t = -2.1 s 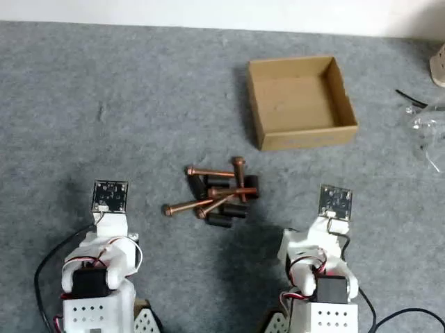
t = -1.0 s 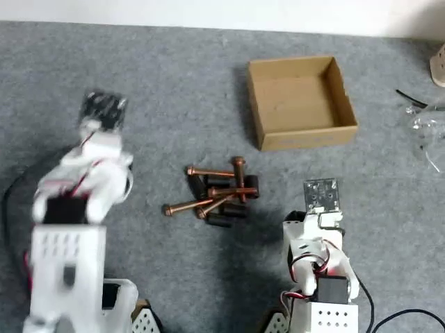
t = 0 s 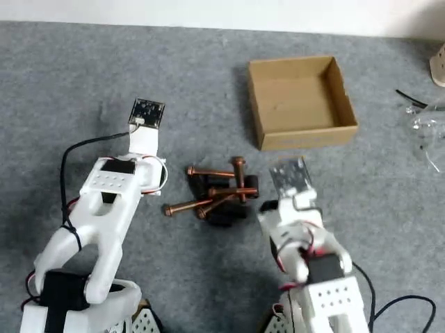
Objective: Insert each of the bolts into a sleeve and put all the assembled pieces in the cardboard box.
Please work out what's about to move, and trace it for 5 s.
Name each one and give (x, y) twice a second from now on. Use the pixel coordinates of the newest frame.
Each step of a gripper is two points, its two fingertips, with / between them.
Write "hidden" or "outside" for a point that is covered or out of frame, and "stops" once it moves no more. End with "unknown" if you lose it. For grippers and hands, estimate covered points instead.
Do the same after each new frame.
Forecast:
left gripper: (142, 175)/(149, 176) (142, 175)/(149, 176) (142, 175)/(149, 176) (142, 175)/(149, 176) (142, 175)/(149, 176) (142, 175)/(149, 176) (144, 175)/(151, 176) (152, 177)/(159, 177) (163, 183)/(171, 182) (170, 194)/(181, 192) (173, 193)/(188, 194)
right gripper: (277, 201)/(269, 203) (270, 193)/(260, 195) (264, 185)/(250, 188) (262, 183)/(245, 186) (261, 184)/(243, 188) (260, 185)/(245, 188) (268, 184)/(255, 187) (281, 182)/(269, 185) stops

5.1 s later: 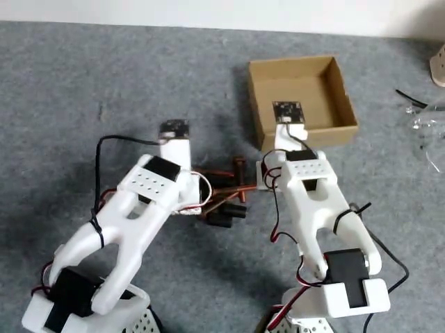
copper bolt: (188, 206) (188, 206) (188, 206) (188, 206) (167, 198) (141, 187) (125, 167) stops
left gripper: (174, 193)/(189, 194) (171, 195)/(181, 206) (169, 197)/(175, 216) (175, 203)/(178, 213) (153, 195)/(155, 204) (123, 185)/(125, 194) (113, 166)/(115, 176) (112, 163)/(133, 152) (110, 166)/(133, 147) (109, 174)/(121, 155) (112, 181)/(122, 160)

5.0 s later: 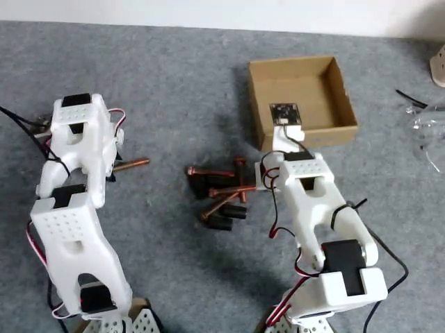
copper bolt: (126, 166) (128, 166) (142, 152) (168, 143) (179, 162) (182, 163) (182, 153) (190, 158) (202, 165) (199, 166) (204, 173)
black sleeve: hidden hidden hidden (269, 175) (250, 185) (233, 186) (220, 182) (220, 182) (220, 182) (219, 184) (218, 186)
left gripper: (112, 181)/(122, 160) (117, 169)/(123, 158) (132, 147)/(140, 141) (159, 136)/(168, 132) (170, 152)/(180, 150) (174, 153)/(186, 151) (175, 147)/(189, 143) (183, 153)/(201, 147) (195, 159)/(213, 155) (192, 162)/(210, 157) (192, 171)/(220, 168)
right gripper: (281, 182)/(268, 184) (281, 182)/(269, 184) (282, 181)/(269, 182) (276, 175)/(263, 177) (257, 181)/(244, 185) (240, 181)/(227, 187) (227, 178)/(213, 185) (227, 178)/(213, 185) stops

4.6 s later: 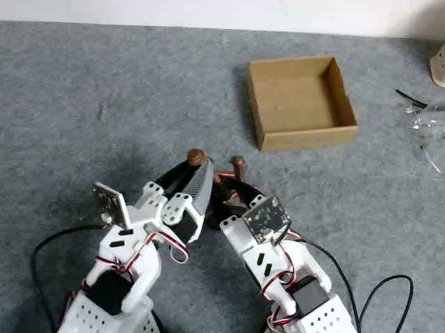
copper bolt: (198, 166) (206, 175) (214, 183) (217, 186) (221, 184) (236, 179) (255, 175) (287, 117) (300, 94) (301, 107) (302, 118)
black sleeve: (218, 185) (218, 187) (217, 189) (217, 189) (221, 187) (236, 182) (254, 178) (287, 120) hidden hidden (301, 121)
left gripper: (191, 162)/(209, 157) (192, 173)/(223, 171) (192, 183)/(236, 185) (175, 174)/(218, 171) (145, 167)/(188, 162) (134, 170)/(160, 169) (135, 171)/(141, 172) (131, 171)/(137, 173) stops
right gripper: (225, 180)/(211, 187) (225, 180)/(211, 188) (225, 181)/(211, 189) (224, 181)/(210, 189) (228, 179)/(215, 187) (244, 174)/(229, 182) (262, 172)/(248, 177) (295, 118)/(281, 121) (308, 99)/(294, 99) (310, 110)/(295, 109) (307, 116)/(290, 116)

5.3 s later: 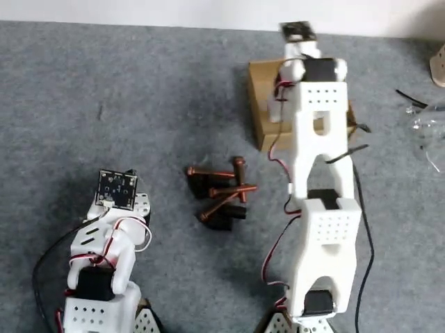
copper bolt: (210, 172) (210, 172) (210, 172) (210, 172) (210, 172) hidden hidden hidden hidden hidden (219, 166)
black sleeve: (217, 182) (217, 182) (217, 182) (217, 182) hidden hidden hidden hidden (204, 173) stops
left gripper: (130, 171)/(136, 172) (130, 171)/(136, 172) (120, 171)/(126, 171) stops
right gripper: (303, 111)/(284, 112) (275, 125)/(259, 130) (248, 173)/(234, 182) (239, 185)/(225, 196) (230, 184)/(218, 197) (229, 182)/(217, 194) (230, 181)/(220, 191) (231, 180)/(223, 187) (234, 180)/(227, 186) (258, 186)/(251, 191) (289, 192)/(282, 196)

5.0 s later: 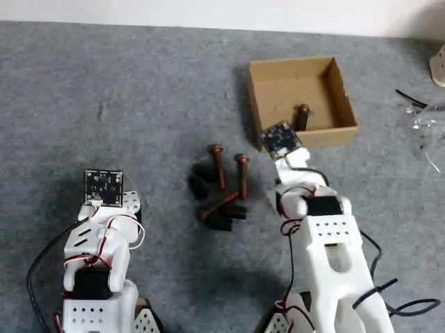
copper bolt: hidden (289, 200) (286, 199) hidden (289, 198) (291, 198) (297, 187) (302, 180) stops
left gripper: (118, 171)/(124, 171) (118, 171)/(124, 171) (118, 171)/(124, 171) (118, 171)/(124, 171) (118, 171)/(124, 171) (118, 171)/(124, 171) (123, 164)/(129, 164) (128, 156)/(135, 157) (139, 148)/(150, 150) (169, 154)/(180, 165) (186, 171)/(191, 189)
right gripper: (289, 192)/(282, 196) (292, 195)/(284, 199) (294, 203)/(280, 210) (293, 194)/(279, 200) (292, 195)/(284, 198) (294, 196)/(286, 199) (301, 184)/(292, 186) (307, 177)/(296, 178) stops

